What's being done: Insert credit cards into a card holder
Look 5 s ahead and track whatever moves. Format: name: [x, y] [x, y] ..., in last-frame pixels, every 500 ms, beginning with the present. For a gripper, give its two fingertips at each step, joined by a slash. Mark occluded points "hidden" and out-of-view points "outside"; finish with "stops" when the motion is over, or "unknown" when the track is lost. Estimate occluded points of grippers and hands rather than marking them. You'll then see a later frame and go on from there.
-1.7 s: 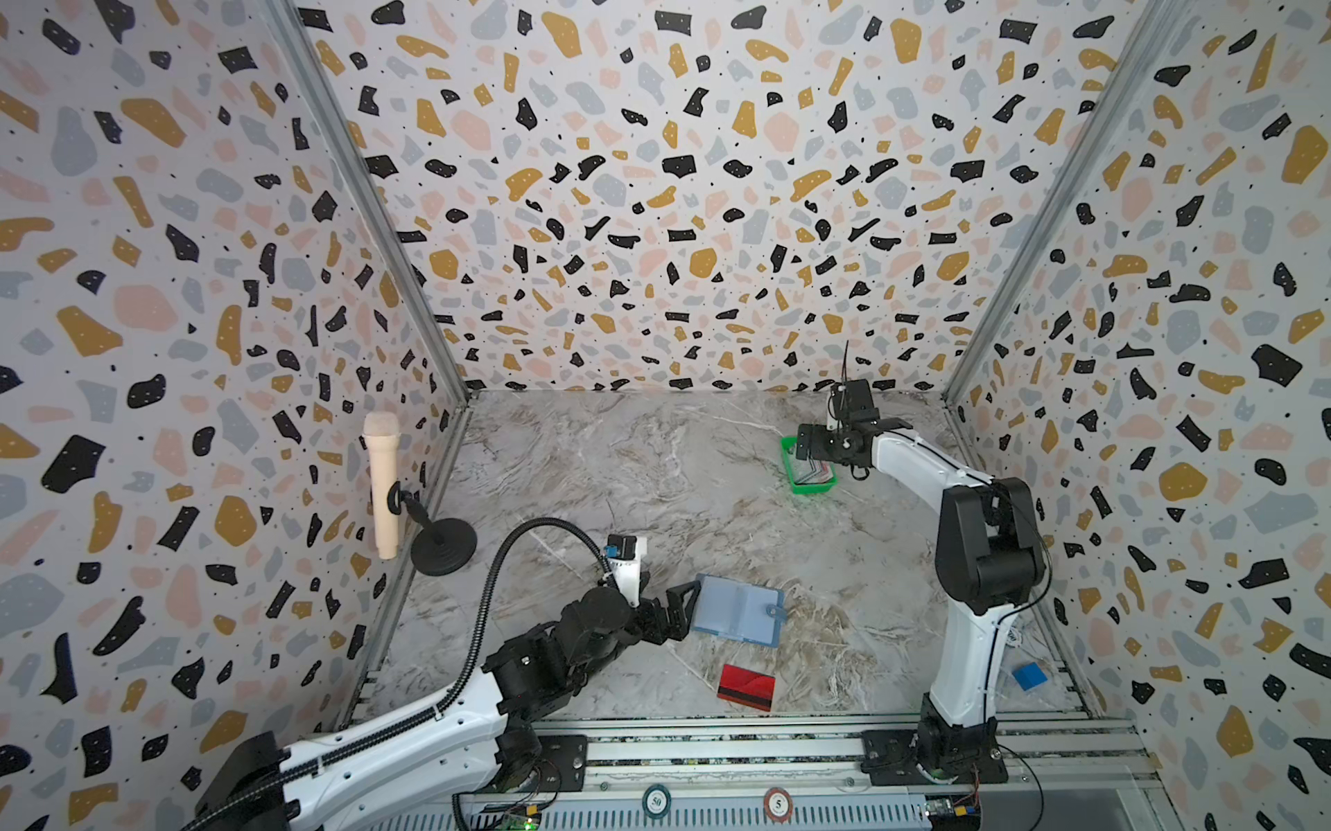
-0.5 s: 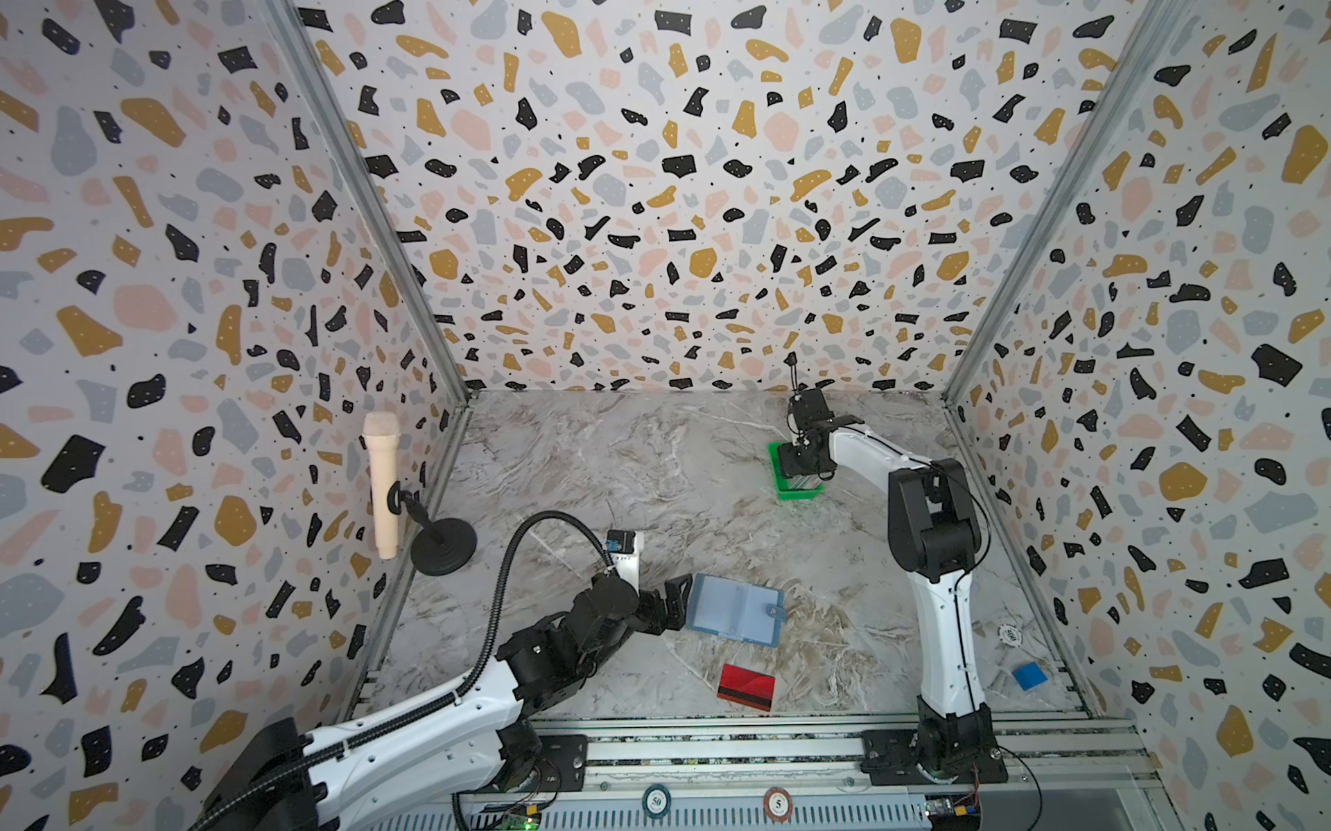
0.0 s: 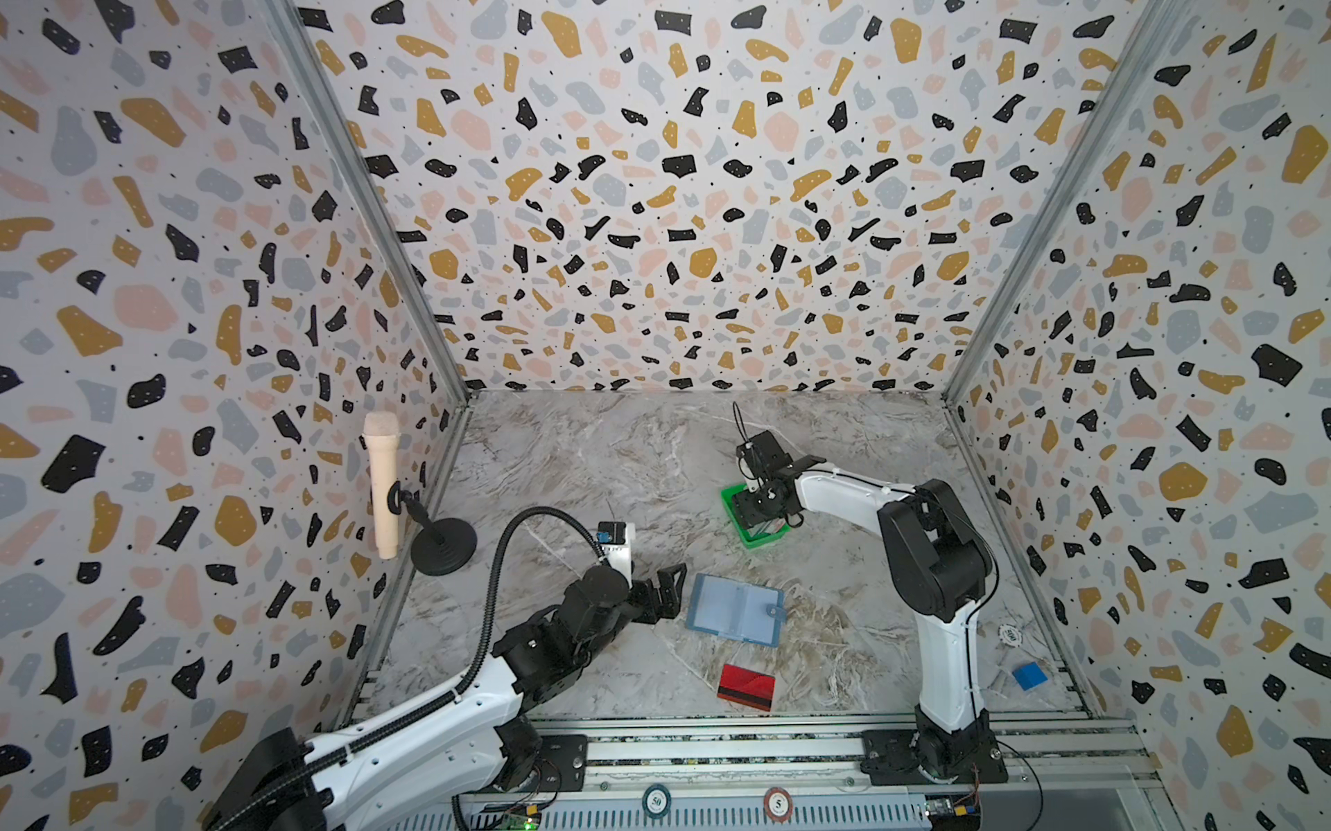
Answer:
green card tray: [753, 513] [760, 513] [768, 513] [775, 513] [773, 512] [751, 511] [736, 516] [727, 518] stops
robot's left gripper: [634, 564]/[683, 568] [636, 565]/[685, 569] [635, 564]/[684, 567] [636, 564]/[685, 567] [637, 561]/[683, 562] [674, 518]/[702, 515] [688, 504]/[705, 499] [692, 510]/[700, 507] stops
robot's right gripper: [741, 514]/[771, 503] [740, 509]/[781, 494] [762, 502]/[804, 485] [769, 505]/[812, 497] [758, 513]/[783, 507] [745, 510]/[768, 502] [721, 517]/[743, 508] [713, 519]/[735, 511] [713, 519]/[735, 511] [711, 523]/[750, 508] [722, 519]/[762, 503]

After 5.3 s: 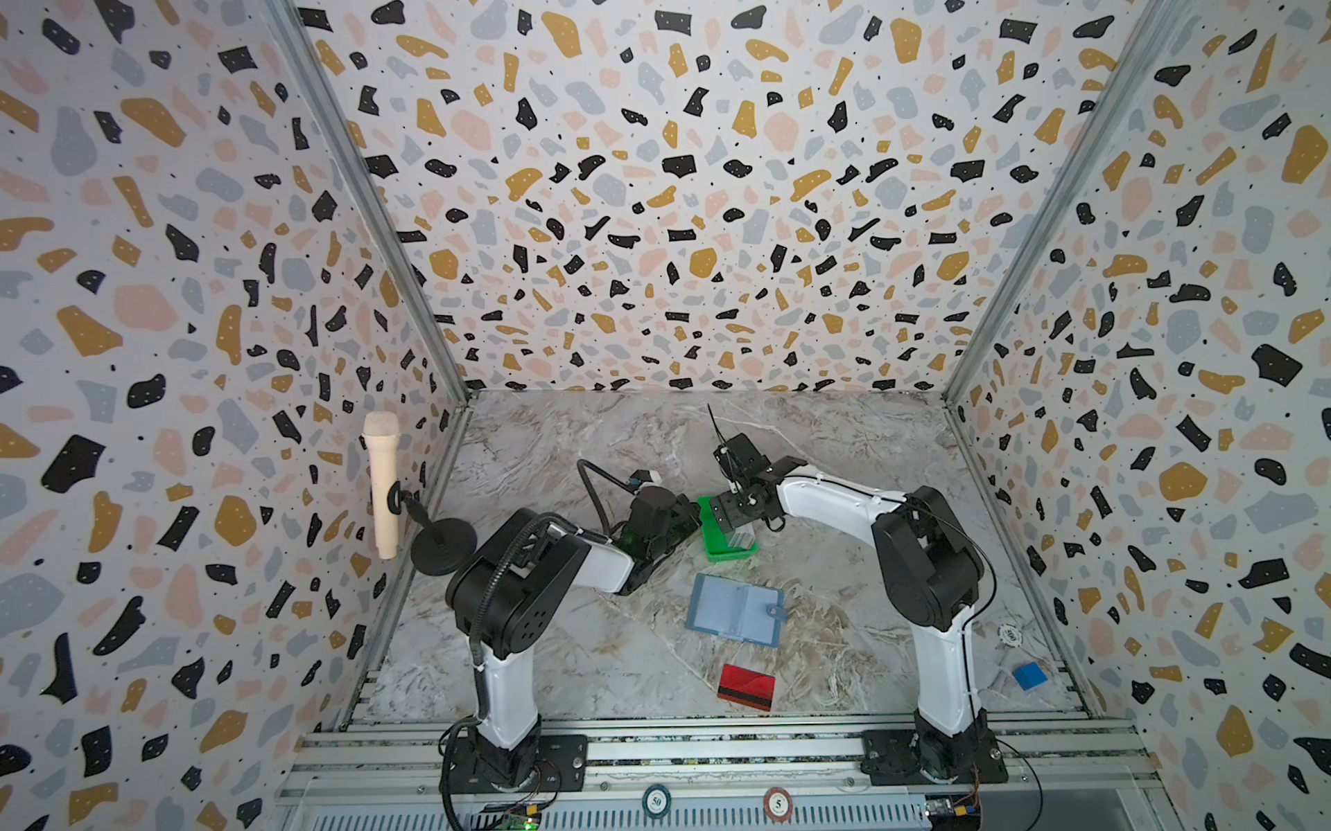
white credit card: hidden hidden hidden hidden hidden hidden hidden [751, 511] [751, 516] [740, 562] [735, 578]
robot's left gripper: [697, 506]/[697, 506] [698, 506]/[699, 505] [699, 505]/[699, 504] [700, 505]/[700, 505] [700, 505]/[700, 505] [700, 506]/[700, 506] [704, 506]/[704, 506] [706, 501]/[714, 495] [685, 500]/[697, 493] [703, 547]/[714, 551] [707, 562]/[716, 570]
robot's right gripper: [723, 515]/[764, 498] [725, 514]/[759, 499] [727, 511]/[755, 497] [728, 511]/[753, 498] [729, 509]/[749, 498] [730, 508]/[742, 501] [731, 503]/[732, 502] [742, 460]/[743, 460] [751, 480]/[752, 480] [732, 545]/[732, 545] [718, 562]/[719, 562]

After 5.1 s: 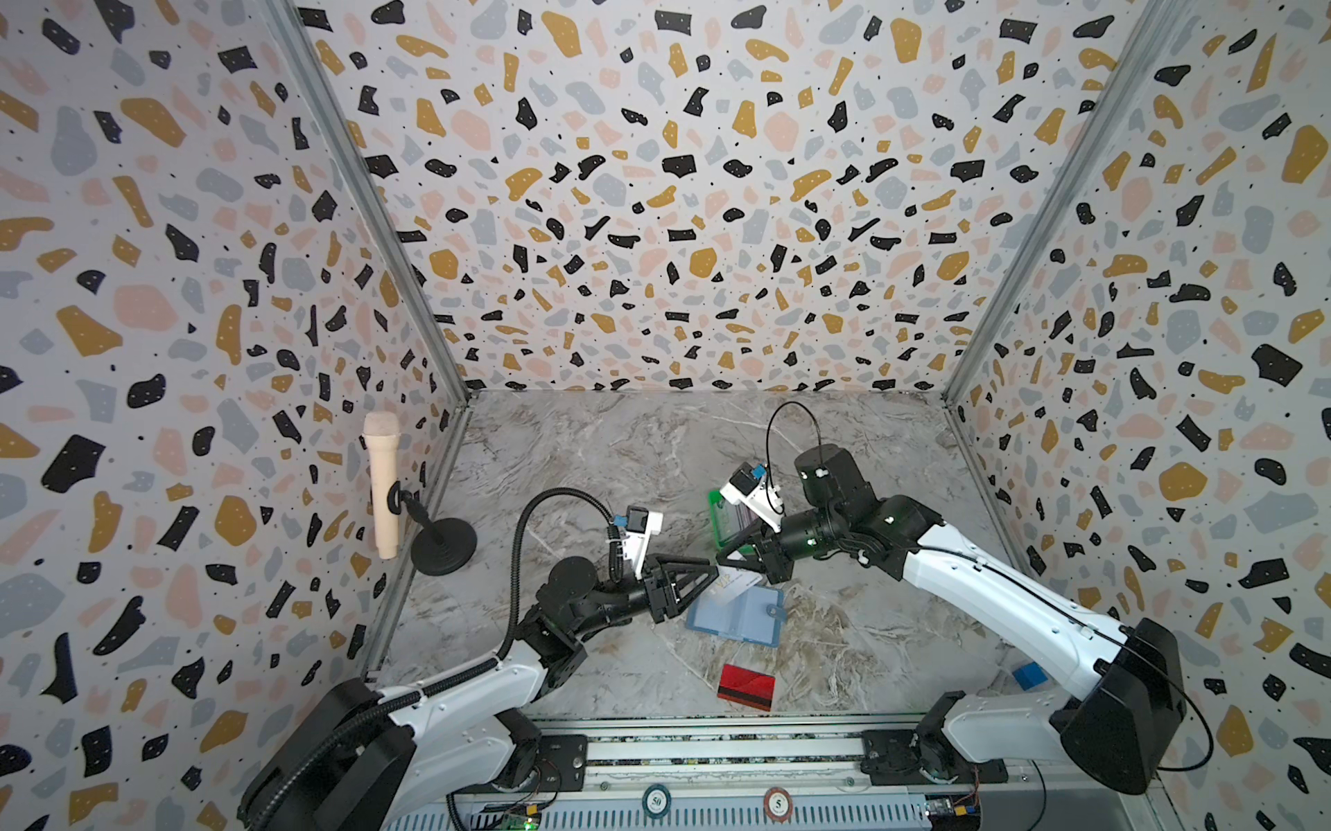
white credit card: [734, 580] [715, 571] [682, 524] [679, 520] [681, 519] [715, 552] [745, 577] [756, 580] stops
robot's left gripper: [708, 564]/[717, 573] [710, 565]/[711, 565] [676, 532]/[676, 532] [674, 527]/[674, 527] [679, 530]/[679, 530] [687, 535]/[693, 535] [685, 591]/[685, 591] [693, 612]/[693, 612] [700, 614]/[700, 614] stops
robot's right gripper: [718, 560]/[718, 559] [704, 547]/[710, 532] [721, 546]/[734, 528] [702, 528]/[712, 515] [689, 517]/[693, 512] [734, 536]/[734, 536] [747, 579]/[748, 579] [764, 574]/[764, 574] stops

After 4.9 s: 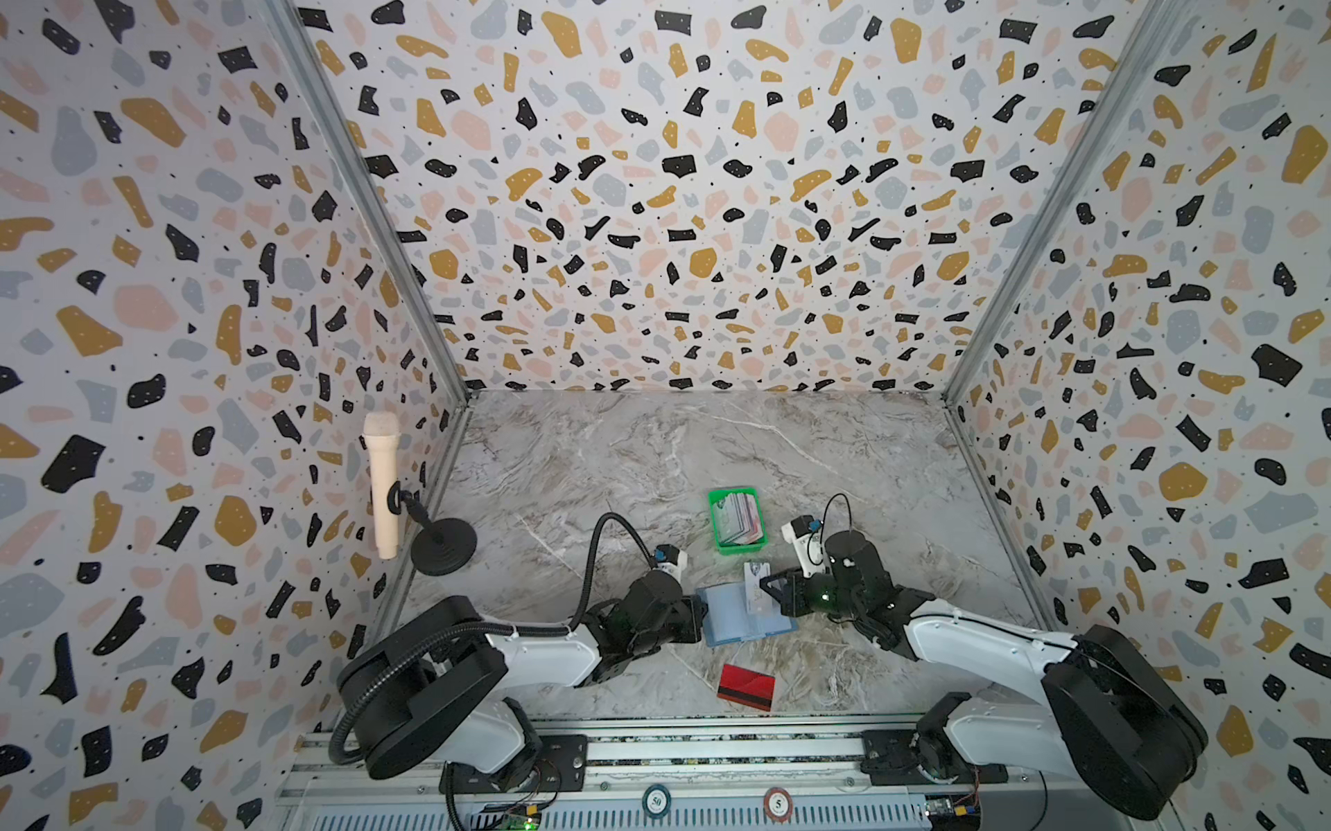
white credit card: [757, 588] [754, 592] [751, 595] [756, 602] [761, 606] [761, 609] [760, 609] [759, 609] [753, 611] [738, 611] [733, 611]
robot's right gripper: [761, 583]/[762, 583] [757, 588]/[758, 587] [754, 589]/[755, 589] [757, 600]/[758, 600] [756, 601]/[756, 601] [758, 607]/[758, 608] [756, 605]/[756, 605] [757, 608]/[757, 608] [750, 607]/[751, 607] [736, 608]/[736, 608] [728, 594]/[750, 591]

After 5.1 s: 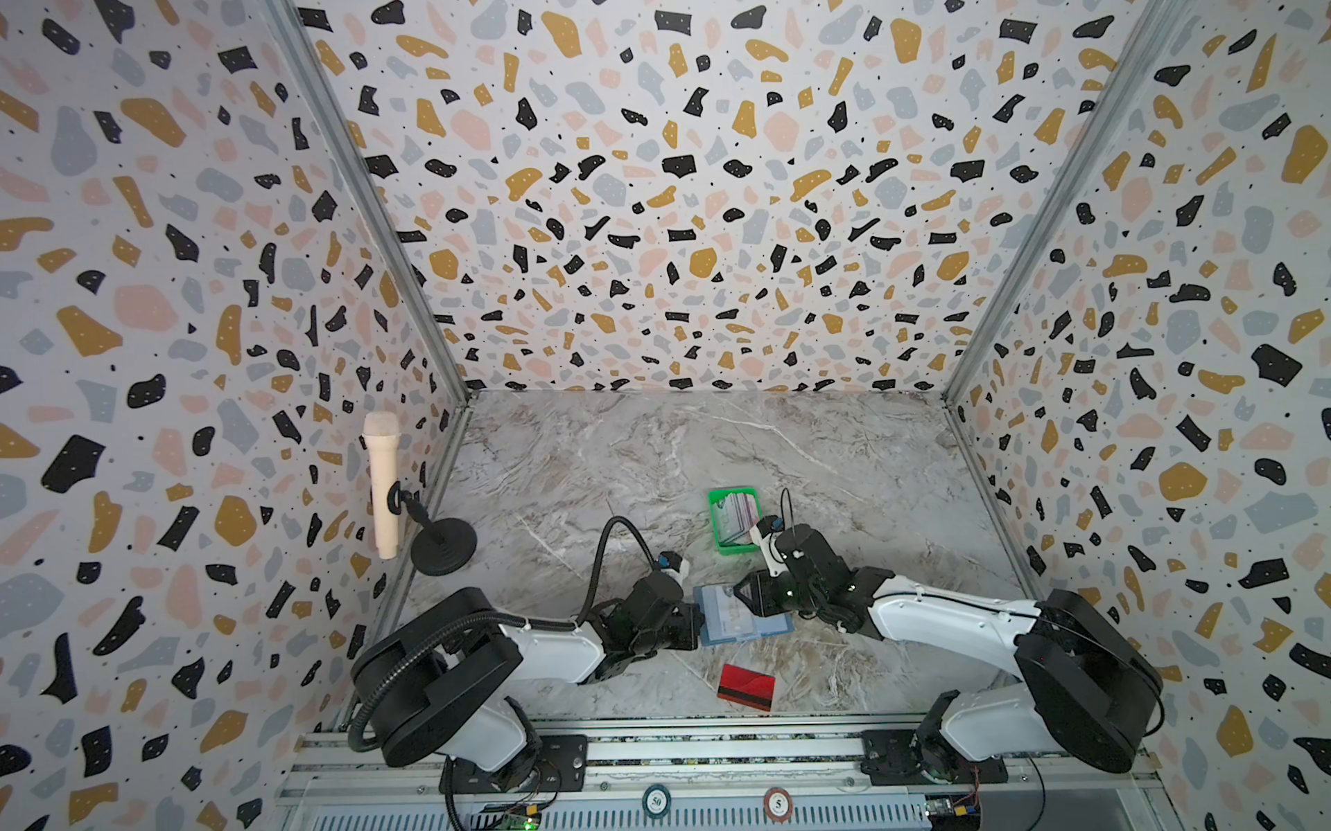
robot's left gripper: [702, 621]/[703, 621] [702, 621]/[703, 621] [705, 619]/[705, 619] [702, 608]/[703, 608] [724, 603]/[725, 603] stops
robot's right gripper: [735, 590]/[751, 587] [753, 595]/[757, 594] [735, 611]/[737, 610] [745, 588]/[759, 584] [750, 589]/[765, 585] [756, 596]/[778, 590] [757, 598]/[771, 594] [754, 599]/[763, 596] [729, 607]/[743, 603] [751, 601]/[768, 596] [750, 600]/[770, 593]

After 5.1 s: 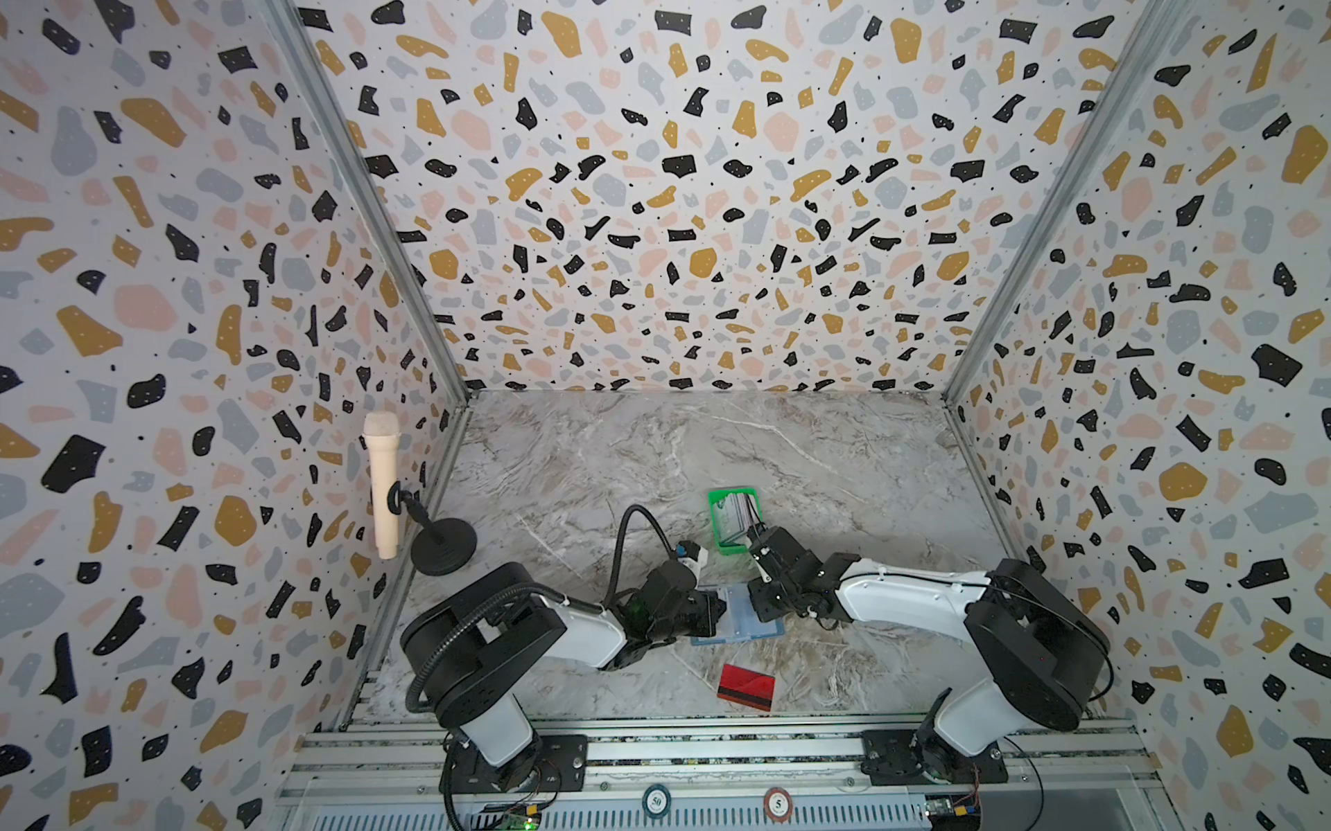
robot's left gripper: [723, 607]/[723, 607] [723, 607]/[723, 607] [723, 607]/[723, 607] [723, 608]/[724, 608] [717, 603]/[718, 603] [705, 585]/[707, 585] [706, 604]/[706, 604] [695, 576]/[703, 576] [684, 572]/[698, 571] [688, 568]/[701, 567] [700, 541]/[711, 539]
robot's right gripper: [752, 600]/[767, 593] [756, 594]/[758, 593] [736, 591]/[744, 587] [720, 603]/[741, 594] [713, 602]/[734, 593] [721, 589]/[736, 582] [725, 618]/[732, 615] [721, 563]/[746, 554] [737, 506]/[768, 499] [721, 517]/[759, 504] [725, 521]/[759, 506]

